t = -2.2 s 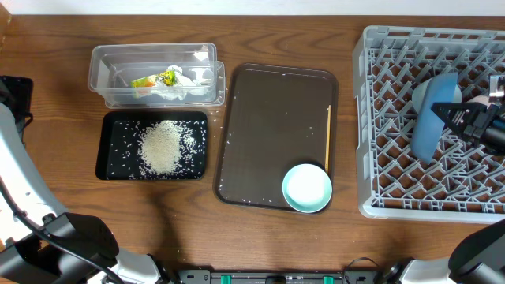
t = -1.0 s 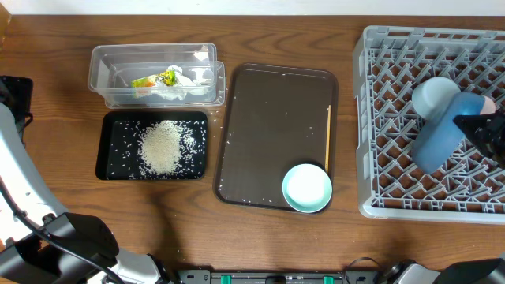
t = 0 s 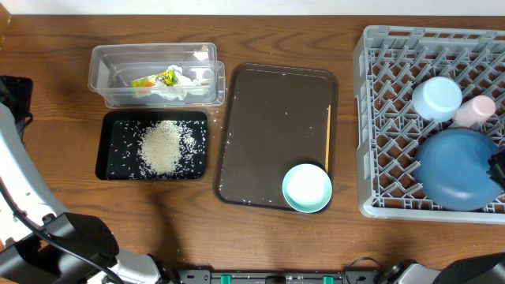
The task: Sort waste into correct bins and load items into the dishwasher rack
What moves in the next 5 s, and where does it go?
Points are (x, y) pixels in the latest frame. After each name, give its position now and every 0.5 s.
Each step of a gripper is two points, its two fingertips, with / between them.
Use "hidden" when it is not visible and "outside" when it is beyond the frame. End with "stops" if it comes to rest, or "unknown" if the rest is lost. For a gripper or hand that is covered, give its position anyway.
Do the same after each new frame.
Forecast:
mint green bowl: (307, 188) (307, 188) (307, 188) (307, 188) (310, 189) (311, 189) (311, 189) (311, 189) (311, 189) (293, 151) (387, 55)
robot's right gripper: (493, 171)/(495, 174) (483, 142)/(492, 152) (360, 109)/(375, 111) (279, 160)/(292, 157) (274, 186)/(285, 183) (271, 179)/(282, 176) (284, 174)/(305, 167) (278, 196)/(296, 191) (287, 195)/(288, 195) (258, 156)/(258, 156) (368, 44)/(368, 44)

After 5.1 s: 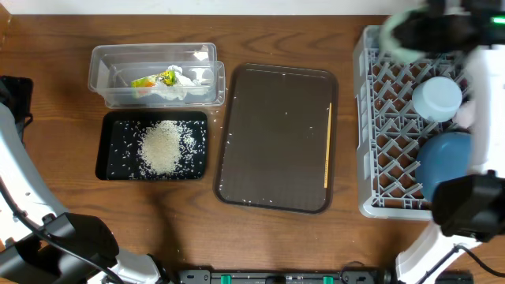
mint green bowl: (406, 36) (456, 32) (498, 33) (501, 53) (503, 65) (503, 84) (503, 88) stops
robot's right gripper: (406, 27)/(406, 27) (499, 13)/(499, 13) outside outside outside outside outside outside outside outside outside

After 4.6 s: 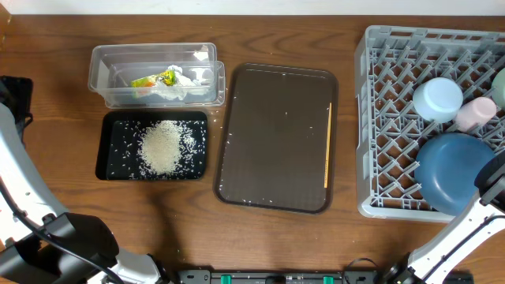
robot's right gripper: outside outside outside outside outside outside (486, 47)/(487, 48) (376, 5)/(410, 12) (282, 82)/(320, 81) (282, 128)/(319, 128) (297, 141)/(334, 140)

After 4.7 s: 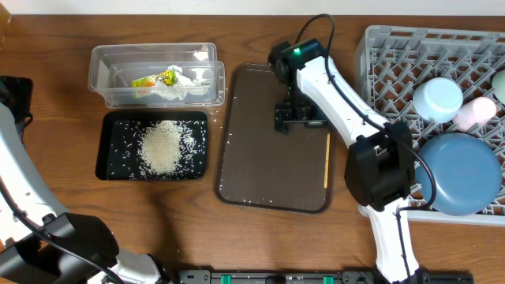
wooden chopstick: (327, 146) (327, 146) (327, 146) (323, 145) (312, 144) (342, 107) (392, 74) (382, 81) (376, 88) (375, 94) (375, 95)
robot's right gripper: (291, 134)/(329, 134) (294, 138)/(331, 139) (296, 139)/(330, 140) (296, 139)/(320, 139) (308, 134)/(308, 134) (335, 101)/(335, 101) (405, 59)/(405, 59) (380, 65)/(398, 67) (375, 73)/(389, 76) (395, 88)/(412, 91) (378, 134)/(420, 144)

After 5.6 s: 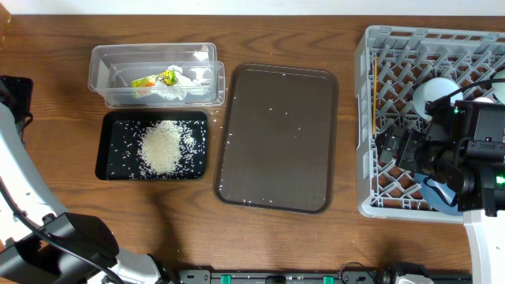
robot's left gripper: (9, 143)/(17, 100) (9, 143)/(17, 100) (9, 143)/(17, 100) (9, 143)/(17, 100) (9, 143)/(17, 100) (9, 143)/(17, 100) (9, 143)/(17, 100) (9, 143)/(17, 100) (9, 143)/(17, 100) (10, 145)/(19, 102) (35, 170)/(52, 131)
robot's right gripper: (377, 138)/(418, 151) (362, 136)/(403, 136) (356, 150)/(396, 143) (358, 158)/(400, 150) (367, 163)/(411, 158) stops

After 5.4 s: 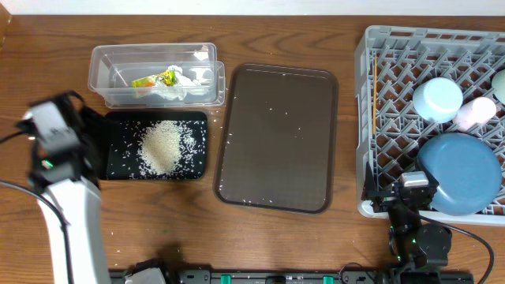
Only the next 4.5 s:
robot's left gripper: (68, 153)/(95, 120) (111, 167)/(145, 147) (114, 168)/(149, 151) (126, 166)/(164, 158) (132, 164)/(171, 159) stops

